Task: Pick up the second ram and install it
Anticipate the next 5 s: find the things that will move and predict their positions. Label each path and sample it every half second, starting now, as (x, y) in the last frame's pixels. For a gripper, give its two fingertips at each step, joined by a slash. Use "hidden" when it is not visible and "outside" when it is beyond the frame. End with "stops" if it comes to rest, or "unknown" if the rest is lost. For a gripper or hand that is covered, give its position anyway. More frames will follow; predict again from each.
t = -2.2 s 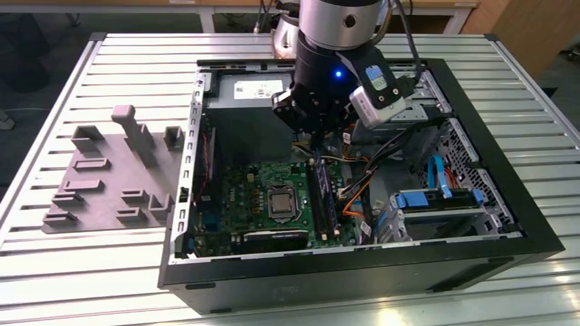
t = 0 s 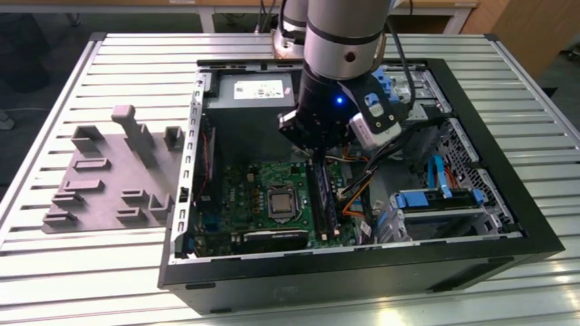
dark RAM stick: (317, 176) (317, 178) (318, 180) (318, 182) (318, 185) (317, 188) (316, 191) stops
gripper: (318, 162)/(316, 162) (318, 165)/(316, 165) (318, 168)/(316, 168) (319, 170)/(316, 170) (319, 170)/(316, 170) (318, 172)/(316, 172) (318, 177)/(316, 177) (318, 180)/(316, 180) stops

